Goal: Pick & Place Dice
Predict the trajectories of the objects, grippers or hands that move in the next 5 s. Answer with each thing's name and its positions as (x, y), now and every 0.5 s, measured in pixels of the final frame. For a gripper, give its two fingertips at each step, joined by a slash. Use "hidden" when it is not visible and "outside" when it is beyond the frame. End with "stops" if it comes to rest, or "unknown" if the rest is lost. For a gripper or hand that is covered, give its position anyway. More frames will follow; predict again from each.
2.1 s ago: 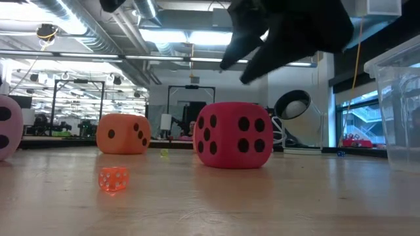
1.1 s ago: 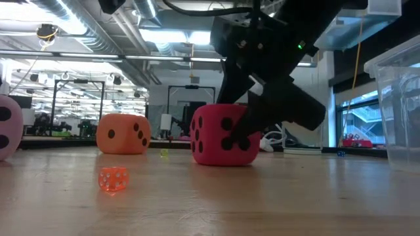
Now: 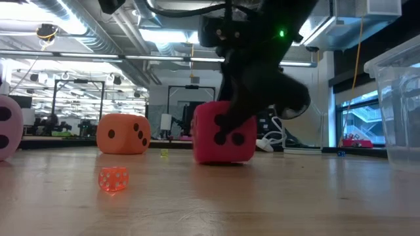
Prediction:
large dark pink foam die: (224, 132) (253, 28) hidden hidden hidden hidden hidden (418, 121) (417, 122) (417, 122) hidden
robot's right gripper: (229, 114)/(223, 105) (251, 4)/(253, 12) outside outside outside outside outside outside outside outside outside

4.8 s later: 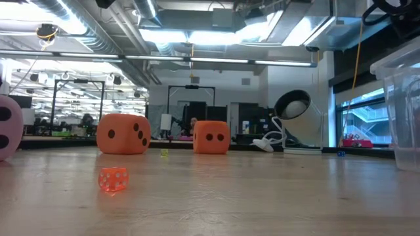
robot's right gripper: outside outside outside (330, 6)/(345, 15) (340, 47)/(353, 50) (335, 83)/(350, 82) (329, 118)/(344, 118) (331, 131)/(347, 132) (324, 133)/(339, 135) (317, 110)/(332, 115) (325, 99)/(338, 103)

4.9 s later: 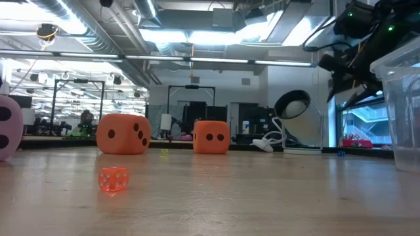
robot's right gripper: (323, 97)/(336, 103) (329, 112)/(338, 112) (330, 133)/(339, 131) (332, 145)/(339, 141) (331, 148)/(337, 144) (331, 149)/(338, 146) (331, 149)/(335, 147) (332, 148)/(334, 148) (331, 149)/(333, 149) (320, 135)/(322, 136) (302, 114)/(304, 116)

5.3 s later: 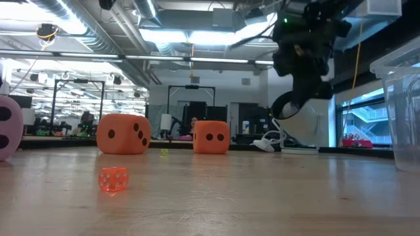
robot's left gripper: outside outside outside outside outside outside outside (168, 4)/outside stops
robot's right gripper: (290, 96)/(292, 98) (293, 68)/(294, 71) (300, 16)/(302, 20) outside outside outside outside outside outside outside outside

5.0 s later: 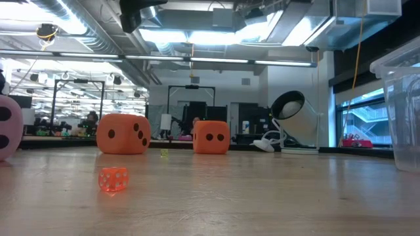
large orange foam die: (211, 137) (211, 137) (211, 137) (211, 137) (211, 137) (211, 137) (212, 137) (213, 137) (213, 137) (209, 136) (219, 122)
robot's left gripper: (167, 1)/outside (168, 9)/outside (188, 32)/(189, 23) (209, 68)/(213, 68) (212, 104)/(214, 110) (216, 103)/(218, 112) (213, 118)/(214, 132) (205, 139)/(206, 151) (203, 145)/(204, 152) (208, 128)/(211, 131) (218, 100)/(220, 98)

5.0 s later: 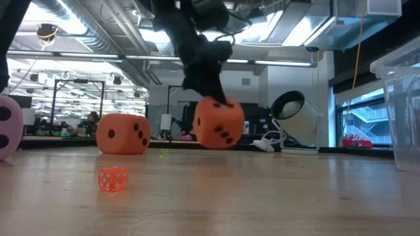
large orange foam die: (219, 122) (241, 99) (268, 46) (267, 3) (266, 1) (264, 0) (261, 0) (258, 0) stops
robot's left gripper: (218, 100)/(220, 98) (235, 76)/(237, 74) (263, 30)/(263, 29) outside outside outside outside outside outside outside outside

